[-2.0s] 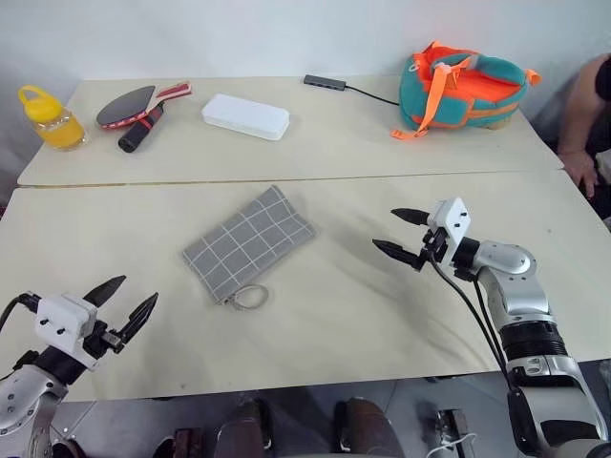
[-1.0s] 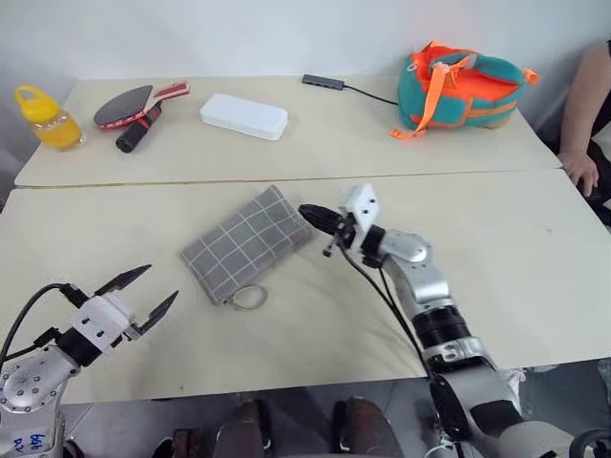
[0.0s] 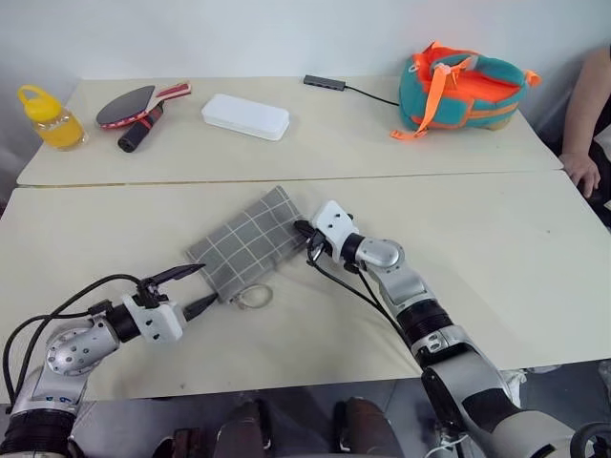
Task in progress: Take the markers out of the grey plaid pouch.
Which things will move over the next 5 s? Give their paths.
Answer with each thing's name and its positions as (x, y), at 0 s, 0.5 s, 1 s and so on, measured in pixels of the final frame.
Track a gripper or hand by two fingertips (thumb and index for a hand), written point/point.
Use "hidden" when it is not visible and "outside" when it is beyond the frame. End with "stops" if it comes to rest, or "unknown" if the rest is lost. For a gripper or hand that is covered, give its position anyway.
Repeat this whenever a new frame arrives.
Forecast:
grey plaid pouch: (251, 243) (251, 243) (261, 236) (267, 229) (268, 223) (267, 220) (267, 223) (270, 223) (268, 226) stops
left gripper: (206, 264)/(219, 294) (214, 270)/(220, 301) (227, 264)/(230, 289) (233, 265)/(233, 276) (237, 262)/(236, 267) (244, 260)/(243, 265) (239, 264)/(242, 271) (231, 253)/(238, 269) (234, 246)/(239, 268) (240, 249)/(241, 267) (244, 256)/(241, 266)
right gripper: (294, 222)/(295, 227) (293, 223)/(294, 227) (295, 223)/(296, 228) (296, 223)/(297, 227) (295, 221)/(296, 231) (294, 216)/(295, 241) (282, 223)/(287, 235) (281, 220)/(288, 230) (279, 223)/(287, 233) (290, 221)/(292, 235) (310, 219)/(304, 239)
bystander's hand: (598, 187)/(588, 197) (592, 184)/(583, 193) (598, 187)/(588, 197) (601, 188)/(591, 198) (599, 185)/(589, 196) (589, 179)/(579, 189) (588, 178)/(578, 189) (588, 178)/(579, 189) (588, 178)/(579, 189) (591, 180)/(581, 191) (596, 183)/(586, 194)

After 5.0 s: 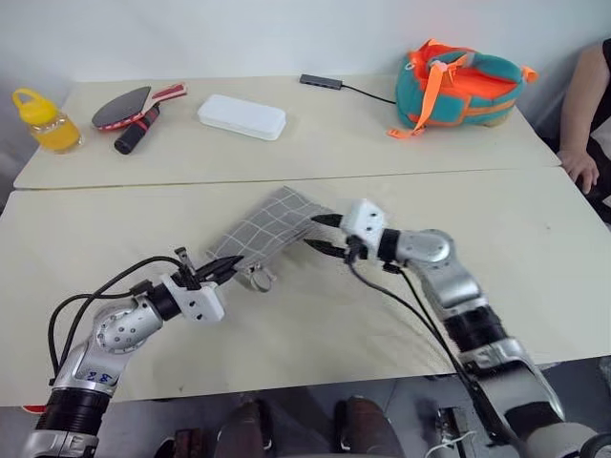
grey plaid pouch: (270, 229) (282, 228) (286, 229) (287, 238) (289, 242) (298, 241) (310, 242) (320, 240) (334, 237) (346, 240) (355, 249)
left gripper: (244, 256)/(241, 266) (255, 250)/(251, 260) (259, 251)/(255, 260) (257, 259)/(253, 268) (250, 262)/(247, 272) (250, 256)/(251, 264) (261, 253)/(261, 261) (271, 252)/(273, 260) (285, 249)/(288, 257) (295, 251)/(299, 259) (304, 256)/(310, 263)
right gripper: (310, 219)/(304, 239) (284, 263)/(276, 279) (274, 280)/(270, 286) (313, 260)/(308, 269) (362, 239)/(355, 255) (342, 231)/(341, 239) (326, 239)/(328, 244) (330, 240)/(332, 250) (340, 228)/(339, 248) (337, 233)/(336, 255) (339, 244)/(339, 258)
bystander's hand: (596, 183)/(586, 194) (600, 187)/(590, 197) (600, 187)/(590, 197) (601, 187)/(592, 197) (601, 187)/(592, 197) (605, 189)/(596, 199) stops

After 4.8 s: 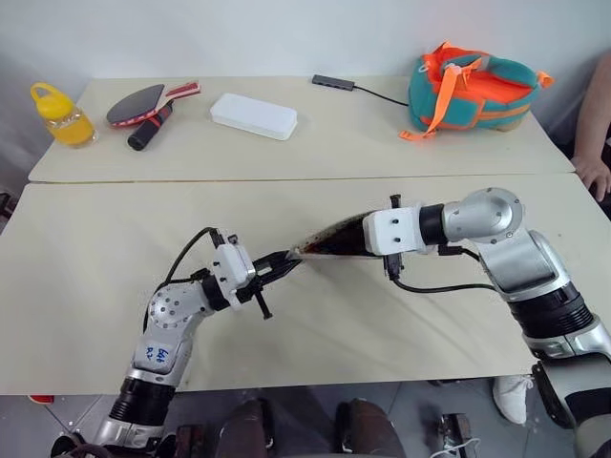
grey plaid pouch: (349, 241) (364, 260) (371, 268) (364, 252) (351, 238) (302, 227) (313, 230) (321, 235) (331, 238) (348, 241) (355, 245)
black marker with red cap: hidden hidden hidden (368, 246) (367, 232) (393, 161) (401, 219) (401, 214) stops
left gripper: (297, 250)/(303, 259) (315, 264)/(322, 271) (323, 272)/(329, 278) (311, 257)/(317, 264) (295, 241)/(301, 247) (248, 233)/(256, 237) (256, 237)/(264, 240) (263, 240)/(270, 244) (275, 243)/(282, 247) (298, 249)/(306, 253) (311, 252)/(319, 257)
right gripper: (333, 237)/(333, 251) (347, 256)/(349, 269) (349, 266)/(351, 276) (355, 249)/(357, 258) (365, 226)/(366, 236) (392, 158)/(392, 169) (390, 216)/(391, 222) (403, 194)/(405, 218) (373, 200)/(374, 220) (351, 221)/(353, 232) (345, 235)/(350, 248)
bystander's hand: (609, 191)/(599, 201) (609, 192)/(599, 202) (608, 191)/(597, 202) (608, 191)/(598, 202) (609, 192)/(599, 202) outside (599, 184)/(589, 195) (599, 184)/(590, 195) (606, 189)/(598, 200) stops

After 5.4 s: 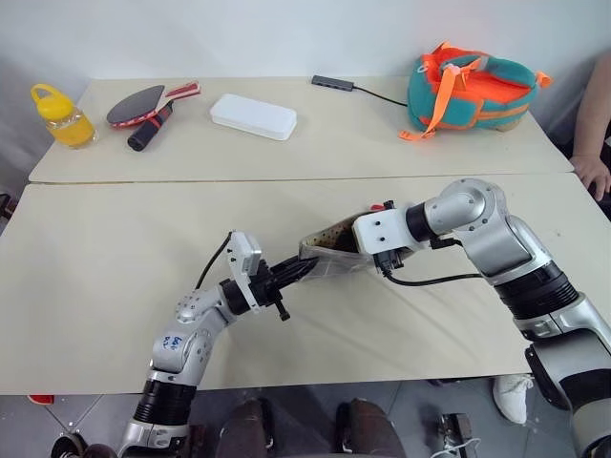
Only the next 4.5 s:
grey plaid pouch: (354, 247) (353, 249) (352, 251) (352, 251) (354, 247) (338, 231) (277, 203) (266, 205) (262, 208) (265, 211)
green-capped highlighter: hidden hidden hidden hidden hidden (358, 208) (366, 145) (381, 204) (392, 240) (396, 241)
left gripper: (312, 253)/(320, 258) (312, 254)/(319, 259) (312, 256)/(318, 261) (312, 258)/(318, 262) (313, 256)/(319, 261) (291, 239)/(298, 244) (228, 203)/(237, 209) (230, 216)/(239, 233) (212, 236)/(229, 259) (174, 260)/(209, 283)
right gripper: (336, 243)/(343, 261) (332, 246)/(338, 264) (327, 250)/(332, 264) (326, 251)/(330, 262) (340, 243)/(343, 257) (357, 198)/(356, 219) (370, 136)/(361, 162) (379, 195)/(374, 221) (389, 237)/(380, 266) (397, 251)/(378, 285)

